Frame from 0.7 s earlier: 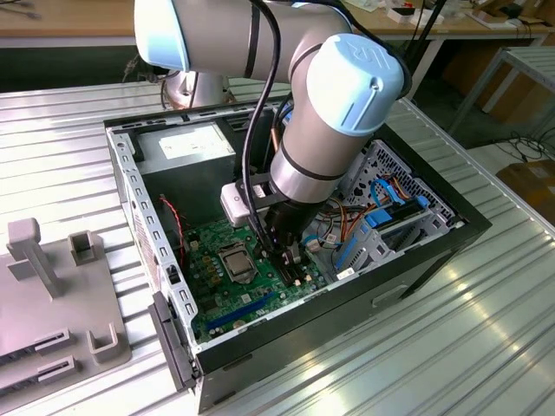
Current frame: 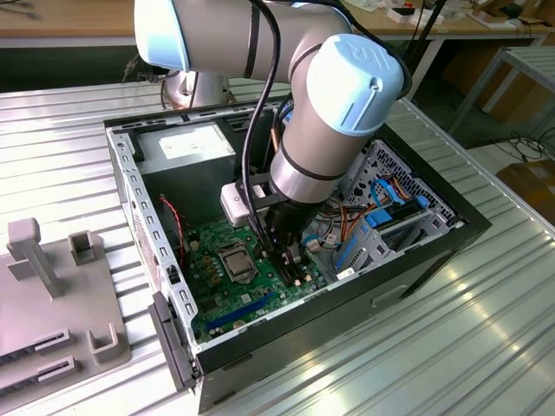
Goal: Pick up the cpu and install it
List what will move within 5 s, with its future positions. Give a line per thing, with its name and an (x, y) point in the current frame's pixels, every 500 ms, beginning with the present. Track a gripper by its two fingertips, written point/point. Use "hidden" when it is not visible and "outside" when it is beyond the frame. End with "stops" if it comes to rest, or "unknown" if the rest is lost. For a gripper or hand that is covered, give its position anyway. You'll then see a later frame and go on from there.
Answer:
gripper: (260, 256)/(260, 256) (260, 256)/(260, 256) (260, 256)/(260, 257) (260, 257)/(260, 257) (260, 257)/(260, 258) (260, 259)/(260, 259) (261, 261)/(261, 262) (262, 264)/(262, 264) (262, 265)/(262, 265) stops

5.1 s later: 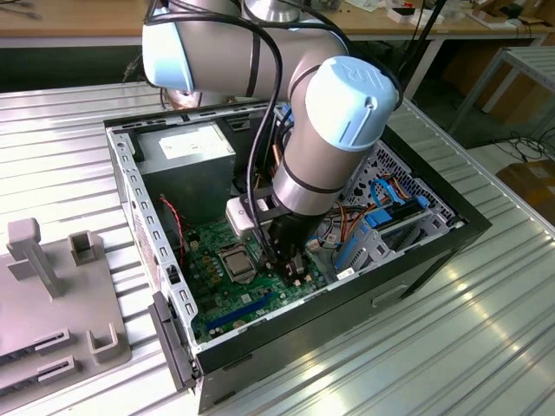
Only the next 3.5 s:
gripper: (265, 267)/(265, 268) (266, 268)/(266, 268) (266, 269)/(266, 269) (266, 268)/(266, 269) (267, 266)/(267, 266) (266, 263)/(266, 264) (257, 263)/(257, 264) (251, 263)/(251, 264)

